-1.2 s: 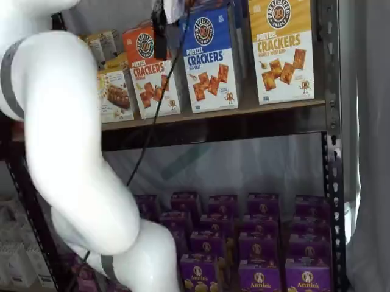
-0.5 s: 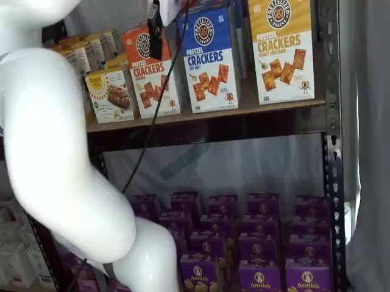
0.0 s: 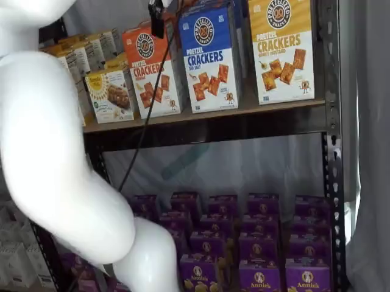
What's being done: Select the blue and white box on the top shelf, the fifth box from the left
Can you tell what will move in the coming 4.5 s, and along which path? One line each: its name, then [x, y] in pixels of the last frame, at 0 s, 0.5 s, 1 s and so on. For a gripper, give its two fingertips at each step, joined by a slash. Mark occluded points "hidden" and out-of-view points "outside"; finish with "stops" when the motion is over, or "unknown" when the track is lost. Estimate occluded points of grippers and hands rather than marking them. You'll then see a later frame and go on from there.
blue and white pretzel crackers box: [210, 60] [210, 60] [210, 60] [210, 60] [210, 60] [209, 60] [208, 61] [208, 61] [206, 60] [200, 60]
black robot gripper: [158, 37]/[172, 29] [176, 24]/[188, 18] [187, 25]/[198, 19] [196, 30]/[204, 24] [198, 35]/[205, 30] [199, 39]/[204, 35] [199, 42]/[204, 38] [199, 43]/[204, 39] [197, 42]/[202, 39] [192, 40]/[197, 36]

